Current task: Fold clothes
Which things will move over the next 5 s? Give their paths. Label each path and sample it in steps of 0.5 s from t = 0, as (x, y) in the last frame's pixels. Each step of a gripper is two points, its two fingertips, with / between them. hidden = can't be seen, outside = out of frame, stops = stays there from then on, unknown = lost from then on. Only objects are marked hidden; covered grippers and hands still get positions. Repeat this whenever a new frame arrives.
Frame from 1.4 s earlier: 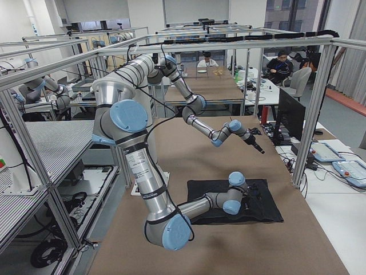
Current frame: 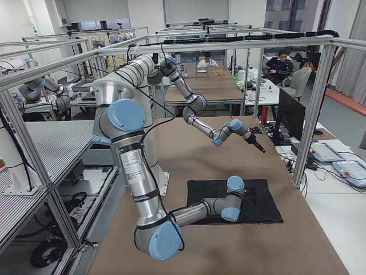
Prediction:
left gripper: (252, 207)/(250, 203) (240, 210)/(238, 206) (227, 213)/(226, 209) (215, 216)/(214, 212) (213, 213)/(212, 209) (217, 211)/(216, 208) (222, 211)/(222, 207) (224, 211)/(223, 208) (223, 212)/(222, 208) (216, 209)/(216, 206) (208, 212)/(208, 208)

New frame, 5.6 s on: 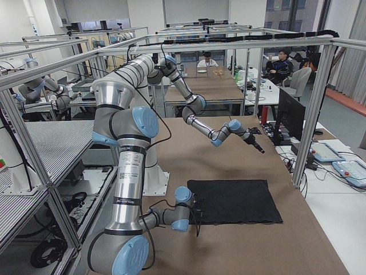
left gripper: (197, 217)/(197, 213) (193, 216)/(193, 213) (194, 212)/(194, 210) (197, 208)/(197, 206) (198, 206)/(198, 203) (198, 204)/(198, 202) (199, 202)/(199, 199) stops
right gripper: (262, 154)/(265, 152) (262, 154)/(264, 152) (262, 154)/(264, 153) (262, 155)/(265, 153) (253, 155)/(257, 154) (239, 155)/(244, 155) (216, 162)/(221, 162) (200, 168)/(205, 168) (197, 172)/(201, 171) (194, 175)/(198, 174) (191, 176)/(194, 175)

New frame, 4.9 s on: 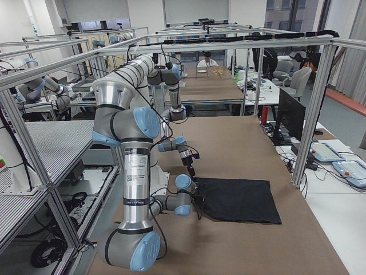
black garment: (236, 201) (228, 199) (220, 198) (213, 196) (218, 196) (222, 195) (226, 196) (230, 196) (233, 197) stops
left gripper: (199, 200)/(199, 198) (192, 200)/(192, 198) (186, 201)/(186, 198) (182, 200)/(182, 198) (193, 192)/(193, 190) (204, 184)/(204, 182) (214, 184)/(214, 182) (224, 184)/(224, 182) (232, 183)/(232, 180) (239, 179)/(238, 175) (249, 185)/(248, 180)
right gripper: (192, 178)/(195, 176) (187, 172)/(190, 170) (182, 166)/(184, 165) (179, 161)/(181, 160) (192, 158)/(195, 157) (206, 155)/(208, 154) (218, 158)/(220, 157) (229, 161)/(232, 160) (239, 162)/(241, 160) (243, 157)/(248, 156) (248, 152)/(253, 151)

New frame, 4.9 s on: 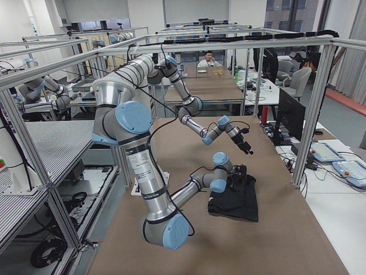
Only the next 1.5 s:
left gripper: (245, 176)/(243, 171) (265, 216)/(267, 211) (283, 253)/(289, 247) outside
right gripper: (247, 154)/(253, 154) (252, 143)/(255, 142) (255, 131)/(257, 130) (249, 120)/(251, 118)

